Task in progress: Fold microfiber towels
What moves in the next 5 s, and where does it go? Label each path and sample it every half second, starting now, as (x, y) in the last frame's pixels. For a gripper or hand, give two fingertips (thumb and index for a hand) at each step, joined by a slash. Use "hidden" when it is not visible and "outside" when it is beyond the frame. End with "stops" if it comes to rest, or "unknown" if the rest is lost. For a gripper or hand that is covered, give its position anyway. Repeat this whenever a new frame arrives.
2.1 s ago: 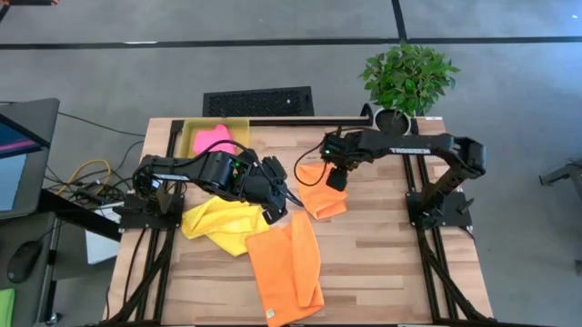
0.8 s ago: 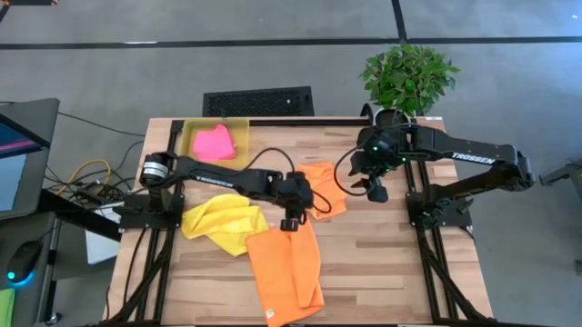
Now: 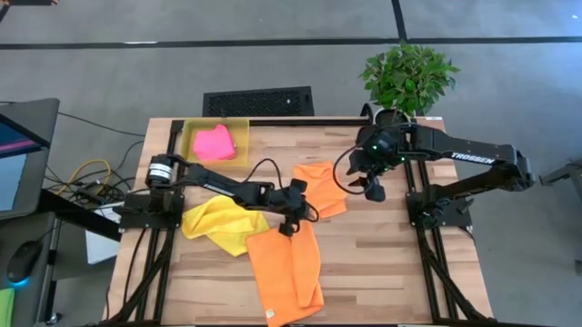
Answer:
orange microfiber towel: (321, 190) (320, 189) (321, 187) (322, 185) (320, 183) (313, 176) (309, 173) (299, 178) (272, 169) (252, 156) (239, 149)
robot's left gripper: (312, 207)/(309, 215) (314, 205)/(311, 213) (312, 207)/(312, 209) (315, 196)/(315, 196) (311, 186)/(311, 186) (302, 170)/(302, 170) (298, 163)/(298, 163) (280, 172)/(280, 172) (258, 153)/(258, 153) (237, 135)/(237, 135) (218, 126)/(218, 126)

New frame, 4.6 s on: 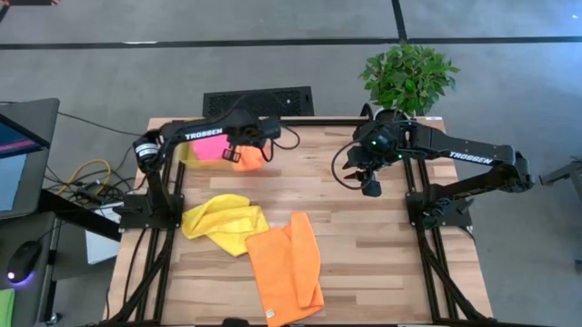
orange microfiber towel: (248, 153) (237, 148) (224, 145) (216, 145) (212, 144) stops
orange towel with white tag: (286, 270) (286, 270) (286, 270) (286, 270) (286, 270) (286, 270) (286, 270) (286, 270) (286, 270) (288, 265) (293, 239)
robot's left gripper: (234, 132)/(234, 132) (215, 126)/(215, 126) (202, 129)/(202, 129) (202, 125)/(201, 126) (206, 120)/(205, 126) (228, 131)/(232, 138) (253, 178)/(256, 187) (263, 216)/(266, 225) (275, 243)/(275, 252) (281, 244)/(281, 253) (289, 203)/(291, 211)
robot's right gripper: (345, 178)/(343, 168) (345, 178)/(343, 168) (345, 178)/(343, 168) (345, 178)/(343, 169) (345, 177)/(343, 167) (342, 175)/(340, 165) (342, 179)/(340, 170) (343, 185)/(340, 176) (347, 183)/(344, 173) (353, 184)/(350, 174) (355, 185)/(352, 175)

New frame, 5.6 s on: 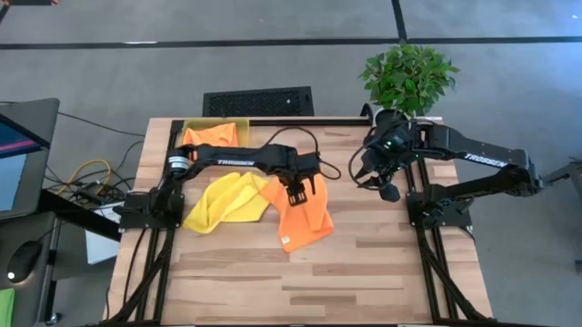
robot's left gripper: (296, 180)/(298, 188) (290, 196)/(294, 206) (274, 213)/(280, 222) (269, 215)/(275, 224) (269, 215)/(275, 224) (269, 216)/(275, 224) (283, 220)/(289, 229) (291, 250)/(293, 260) (289, 250)/(289, 260) (288, 246)/(288, 252) (286, 257)/(286, 257)
robot's right gripper: (359, 187)/(356, 178) (340, 208)/(335, 199) (326, 227)/(320, 219) (321, 235)/(316, 227) (319, 228)/(315, 221) (327, 218)/(327, 218) (345, 207)/(345, 207) (349, 202)/(349, 202) (348, 202)/(348, 201) (347, 204)/(347, 203) (360, 204)/(359, 204)

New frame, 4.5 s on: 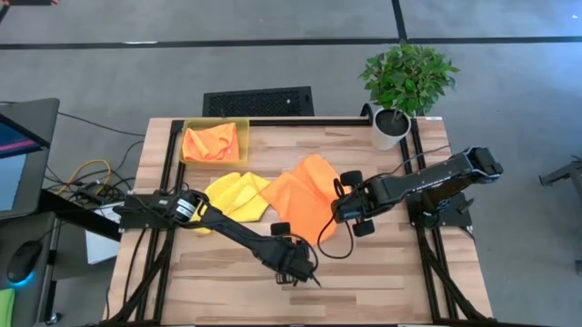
orange towel with white tag: (305, 199) (306, 202) (310, 223) (308, 224) (310, 219) (313, 215) (316, 211) (316, 210) (314, 210) (311, 212) (309, 213)
robot's left gripper: (288, 246)/(288, 252) (286, 257)/(286, 257) (294, 287)/(294, 287) (293, 281)/(293, 281) (278, 267)/(278, 267) (275, 256)/(275, 256) (277, 248)/(277, 248) (274, 243)/(281, 245) (285, 250)/(294, 256) (296, 255)/(303, 264) (288, 252)/(293, 261)
robot's right gripper: (347, 204)/(347, 203) (360, 204)/(359, 204) (371, 219)/(371, 219) (363, 209)/(363, 208) (345, 195)/(345, 194) (341, 184)/(340, 183) (339, 178)/(339, 176) (337, 178)/(334, 171) (343, 189)/(338, 177) (356, 209)/(348, 199) (358, 209)/(350, 199)

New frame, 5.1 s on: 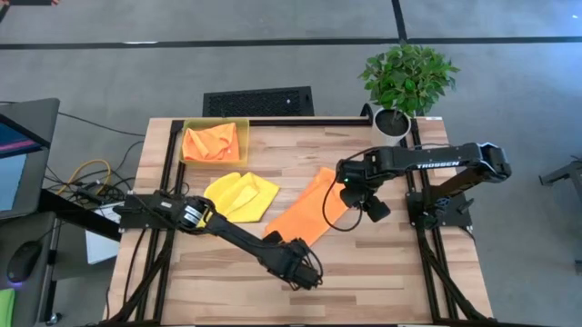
orange towel with white tag: (309, 213) (310, 213) (318, 205) (325, 197) (328, 193) (328, 194) (329, 194) (329, 194) (329, 194) (327, 193) (318, 187)
robot's left gripper: (285, 253)/(291, 262) (286, 259)/(286, 260) (299, 237)/(299, 237) (324, 192)/(324, 192) (338, 176)/(338, 176) (338, 173)/(340, 177) (326, 191)/(328, 199) (312, 201)/(311, 209) (311, 202)/(309, 210) (308, 201)/(305, 207) (290, 192)/(290, 192)
robot's right gripper: (357, 209)/(350, 199) (359, 208)/(352, 197) (365, 197)/(360, 184) (369, 194)/(365, 181) (369, 194)/(365, 181) (369, 191)/(365, 178) (369, 192)/(365, 178) (369, 192)/(365, 178) (369, 192)/(365, 178) (368, 191)/(365, 178) (367, 186)/(365, 172)

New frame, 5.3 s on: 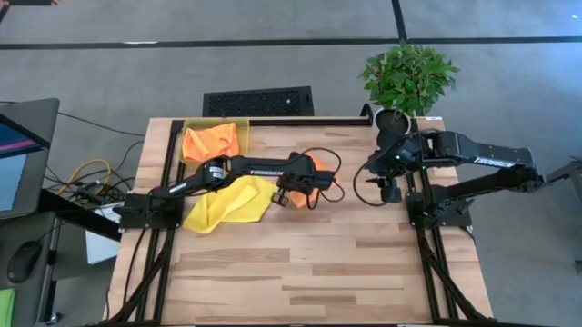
orange towel with white tag: (307, 180) (300, 169) (292, 157) (267, 153) (246, 149) (237, 146) (228, 142) (223, 142) (219, 142) stops
operator's hand: outside outside outside outside outside outside (179, 318)/(168, 311) (175, 319)/(166, 312) (168, 321)/(161, 314) (160, 324)/(156, 318) outside
robot's left gripper: (282, 179)/(282, 179) (275, 160)/(275, 160) (272, 151)/(272, 151) (244, 145)/(244, 145) (222, 135)/(222, 135) (212, 130)/(212, 130) (205, 133)/(205, 133) (194, 136)/(194, 136) (195, 138)/(195, 140) (193, 134)/(194, 140) (209, 148)/(213, 154)
robot's right gripper: (367, 181)/(366, 168) (366, 168)/(367, 155) (362, 156)/(364, 143) (361, 151)/(363, 138) stops

